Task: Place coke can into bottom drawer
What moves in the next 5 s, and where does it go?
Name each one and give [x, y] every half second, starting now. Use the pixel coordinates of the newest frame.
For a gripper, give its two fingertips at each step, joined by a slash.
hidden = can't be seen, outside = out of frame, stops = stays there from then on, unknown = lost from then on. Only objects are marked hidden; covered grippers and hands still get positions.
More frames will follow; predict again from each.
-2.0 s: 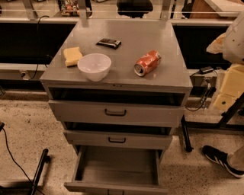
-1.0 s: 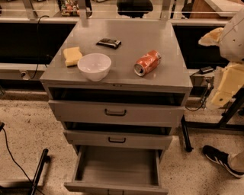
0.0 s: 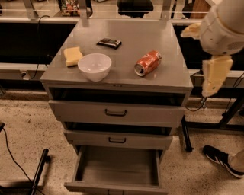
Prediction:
robot gripper with yellow fingers: [181, 35]/[205, 96] [180, 37]/[207, 92] [179, 38]/[209, 89] [175, 38]/[208, 84] [165, 36]/[201, 76] [155, 35]/[195, 67] [143, 41]/[185, 68] [137, 50]/[177, 74] [135, 56]/[171, 78] [136, 61]/[165, 79] [138, 64]/[161, 78]

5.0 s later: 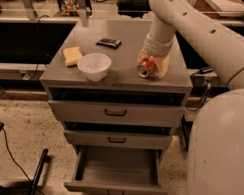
red coke can: [149, 65] [150, 65] [150, 65] [154, 58] [163, 45] [162, 54] [163, 77] [163, 90] [159, 108] [153, 130] [151, 137]
robot gripper with yellow fingers: [138, 64]/[161, 78] [139, 64]/[158, 77] [140, 64]/[156, 75] [144, 55]/[159, 69] [152, 39]/[165, 59] [150, 46]/[161, 69] [151, 68]/[161, 93] [151, 81]/[162, 105] [149, 99]/[157, 123] [146, 121]/[150, 143] [144, 128]/[148, 150]

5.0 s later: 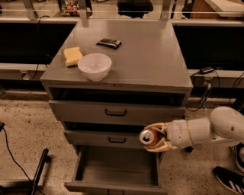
red coke can: [151, 137] [155, 145] [152, 153] [149, 155] [141, 158] [136, 161] [132, 163] [126, 166] stops
robot gripper with yellow fingers: [144, 128]/[148, 150] [149, 136]/[152, 157] [147, 146]/[150, 165] [144, 148]/[147, 167] [138, 152]/[140, 169] [133, 154]/[135, 172] [129, 156]/[130, 174] [124, 160]/[125, 177] stops

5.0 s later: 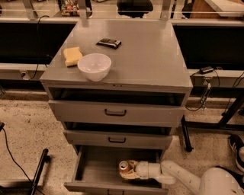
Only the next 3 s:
red coke can: [125, 167] [125, 167] hidden hidden hidden hidden [144, 176]
robot gripper with yellow fingers: [123, 161]/[124, 178] [123, 161]/[124, 178] [124, 160]/[123, 180] [125, 158]/[123, 183] [125, 156]/[122, 186] [127, 156]/[124, 189] [135, 158]/[132, 193]

